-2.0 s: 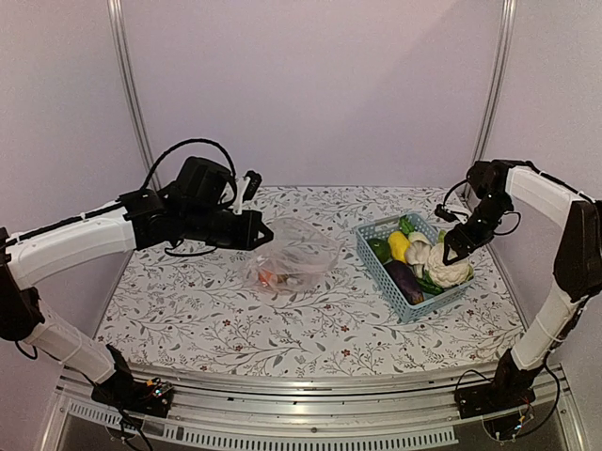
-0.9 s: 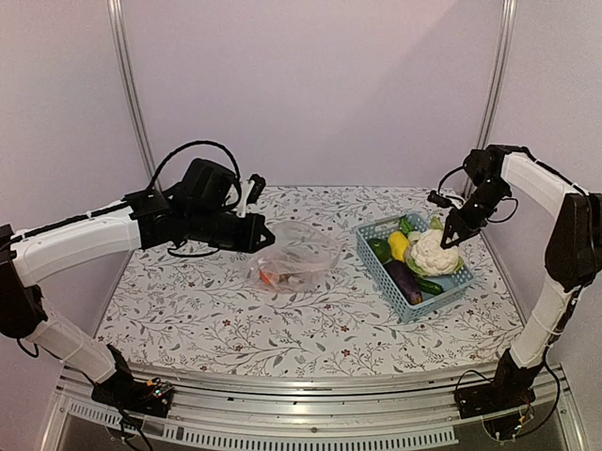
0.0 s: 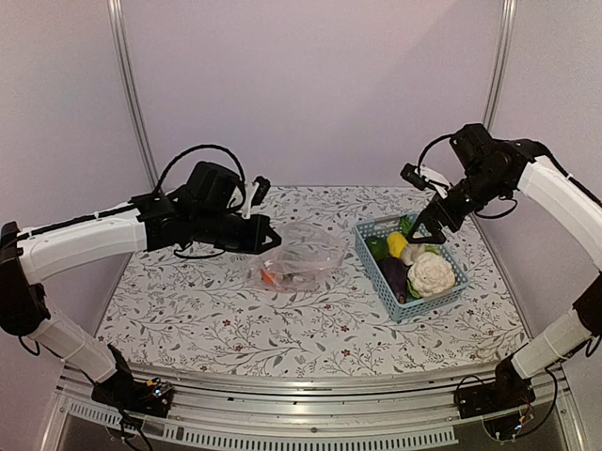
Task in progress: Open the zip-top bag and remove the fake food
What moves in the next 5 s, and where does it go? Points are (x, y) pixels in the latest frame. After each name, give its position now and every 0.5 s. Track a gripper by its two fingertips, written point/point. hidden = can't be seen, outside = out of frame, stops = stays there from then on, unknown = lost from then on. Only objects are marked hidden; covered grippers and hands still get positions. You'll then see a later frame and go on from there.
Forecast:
clear zip-top bag: (297, 257) (306, 255) (317, 257) (298, 266) (287, 265) (286, 265) (285, 265) (283, 265) (281, 264) (285, 263) (282, 268)
orange and green fake fruit: (277, 278) (279, 273) (301, 276) (270, 271) (269, 269) (265, 265) (264, 264) (265, 266) (265, 269) stops
robot's left gripper: (279, 241)/(279, 241) (294, 235)/(294, 235) (303, 225)/(303, 225) (277, 229)/(298, 225) (220, 241)/(241, 238) (238, 267)/(249, 265) (245, 272)/(249, 271) (250, 275)/(251, 275) stops
robot's right gripper: (410, 238)/(426, 218) (342, 223)/(347, 216) (317, 258)/(321, 254) (314, 267)/(320, 262) (304, 262)/(312, 257) (287, 266)/(296, 262) (277, 261)/(287, 259) (269, 269)/(278, 271) (258, 245)/(263, 253) (291, 256)/(297, 257) (279, 269)/(286, 267)

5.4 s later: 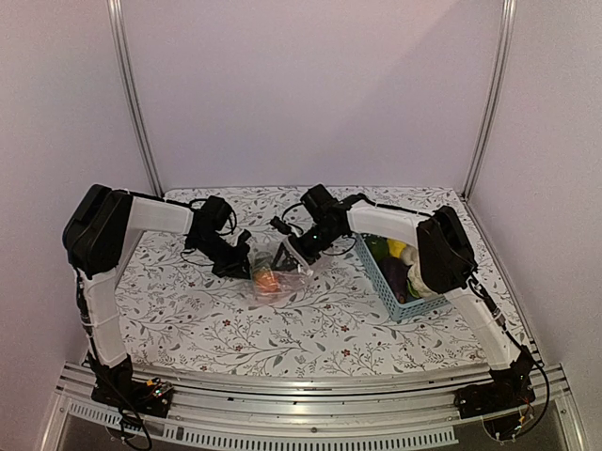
clear zip-top bag: (280, 272) (275, 275) (272, 277) (283, 275) (294, 273) (294, 270) (291, 270) (290, 273) (292, 276) (300, 264) (284, 279)
orange and green fake fruit: (265, 274) (266, 275) (268, 276) (276, 273) (284, 269) (283, 268) (280, 268) (280, 268) (283, 266) (289, 259) (272, 282)
robot's left gripper: (254, 277)/(255, 277) (255, 279)/(255, 279) (254, 280)/(254, 280) (257, 272)/(257, 272) (252, 270)/(252, 270) (252, 271)/(252, 271) (253, 276)/(253, 276) (254, 276)/(254, 276) (256, 276)/(256, 276) (251, 253)/(251, 253) (240, 253)/(240, 253)
robot's right gripper: (272, 271)/(282, 270) (262, 272)/(277, 270) (259, 280)/(275, 273) (298, 274)/(310, 263) (313, 277)/(321, 268) (298, 278)/(304, 272) (285, 271)/(297, 264) (278, 277)/(292, 268) (294, 280)/(303, 271) (322, 284)/(328, 273) (322, 285)/(328, 275)

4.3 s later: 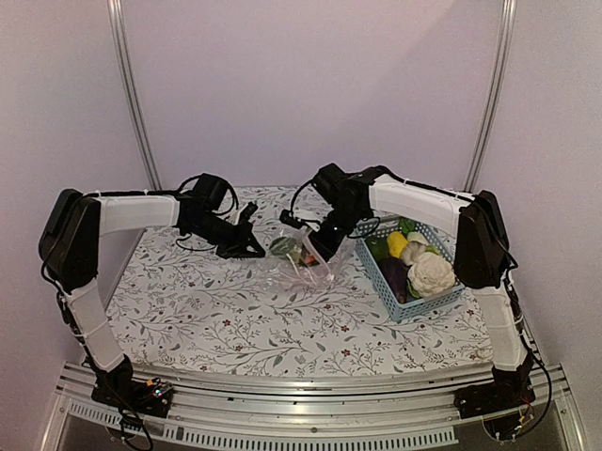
clear zip-top bag: (305, 259) (289, 274) (285, 278) (278, 276) (282, 269) (283, 275) (283, 278) (283, 280) (287, 277) stops
orange and green fake fruit: (294, 251) (278, 274) (270, 280) (266, 276) (273, 271) (274, 278) (272, 279) (273, 280) (280, 275) (283, 273) (280, 277)
robot's left gripper: (261, 254)/(261, 254) (241, 248)/(241, 248) (239, 272)/(240, 272) (240, 277)/(240, 277) (244, 278)/(244, 278) (245, 278)/(245, 278) (246, 278)/(246, 278) (247, 278)/(247, 278) (245, 276)/(245, 276) (244, 266)/(244, 266) (244, 265)/(244, 265)
robot's right gripper: (307, 267)/(314, 257) (329, 291)/(334, 281) (298, 280)/(304, 270) (293, 278)/(301, 267) (297, 260)/(306, 251) (287, 262)/(292, 255) (288, 279)/(292, 273) (280, 292)/(286, 278) (295, 284)/(299, 274) (307, 261)/(314, 249) (300, 266)/(305, 259)

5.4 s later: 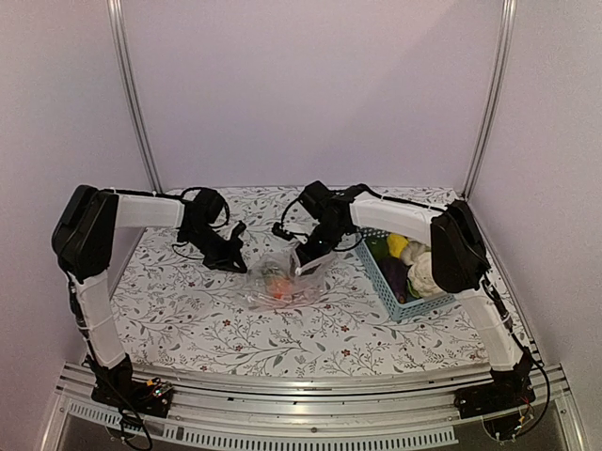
clear zip-top bag: (286, 278) (281, 279) (275, 283) (272, 283) (279, 283) (304, 282) (305, 280) (293, 284) (293, 285) (293, 286) (289, 288)
orange and green fake fruit: (277, 281) (274, 283) (268, 286) (264, 290) (275, 293) (310, 293) (311, 292) (294, 291) stops
robot's left gripper: (246, 271)/(246, 271) (251, 281)/(251, 281) (252, 282)/(252, 282) (253, 283)/(253, 283) (259, 283)/(259, 283) (263, 276)/(263, 276) (243, 272)/(243, 272) (233, 240)/(249, 239) (293, 209)/(317, 212) (272, 232)/(301, 242) (219, 278)/(246, 275)
robot's right gripper: (293, 275)/(302, 265) (283, 275)/(293, 269) (267, 279)/(281, 276) (259, 287)/(273, 284) (260, 283)/(272, 283) (306, 274)/(317, 271) (323, 263)/(334, 259) (306, 263)/(314, 260) (353, 228)/(363, 224) (357, 237)/(370, 235) (309, 263)/(324, 272)

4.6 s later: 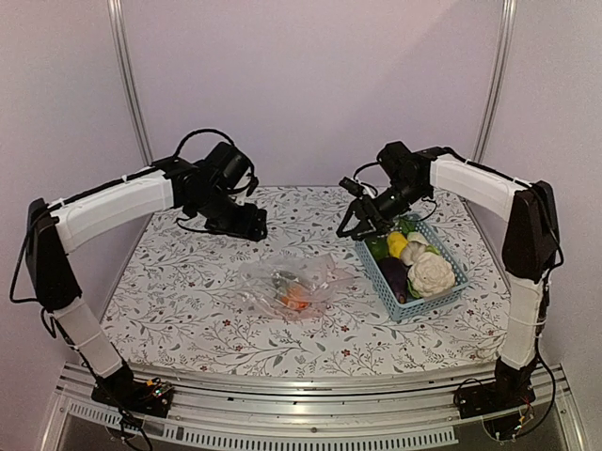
clear zip-top bag: (293, 286) (288, 289) (288, 285) (288, 283) (288, 284) (293, 276) (288, 269) (285, 270) (289, 273) (290, 271) (290, 267)
robot's left gripper: (237, 233)/(267, 237) (222, 286)/(246, 282) (235, 289)/(235, 289) (221, 284)/(232, 282) (224, 293)/(246, 288) (245, 292)/(246, 292) (241, 283)/(241, 283) (235, 286)/(235, 286) (237, 279)/(237, 279) (235, 282)/(235, 282) (236, 273)/(236, 273)
robot's right gripper: (339, 236)/(352, 239) (304, 266)/(315, 274) (316, 255)/(317, 257) (328, 229)/(333, 236) (314, 253)/(326, 263) (311, 263)/(312, 263) (329, 233)/(331, 235) (331, 245)/(338, 249) (359, 269)/(357, 251) (337, 279)/(335, 267) (344, 260)/(344, 260)

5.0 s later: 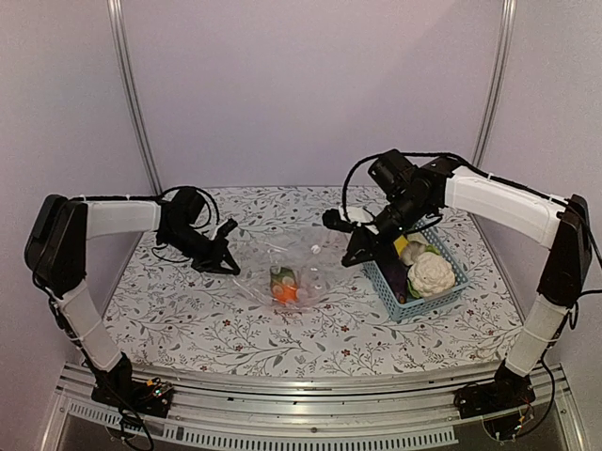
clear zip-top bag: (290, 267) (284, 273) (279, 279) (281, 284) (284, 289) (285, 287) (286, 285) (284, 286) (280, 288) (274, 287) (269, 288)
orange and green fake fruit: (283, 285) (275, 289) (268, 293) (270, 293) (272, 293) (274, 291) (277, 291) (274, 292) (267, 292) (264, 293) (261, 295)
robot's left gripper: (236, 272)/(236, 272) (226, 267)/(227, 266) (226, 273)/(227, 272) (237, 288)/(238, 288) (239, 292)/(240, 292) (239, 295)/(239, 295) (242, 295)/(242, 295) (242, 295)/(242, 295) (243, 298)/(243, 298) (247, 303)/(247, 303) (246, 307)/(246, 307)
robot's right gripper: (346, 263)/(346, 263) (354, 289)/(351, 284) (334, 272)/(335, 269) (291, 288)/(293, 284) (288, 293)/(291, 289) (299, 276)/(299, 276) (291, 275)/(294, 272) (282, 286)/(285, 284) (278, 292)/(286, 288) (263, 292)/(274, 289) (249, 293)/(261, 292)

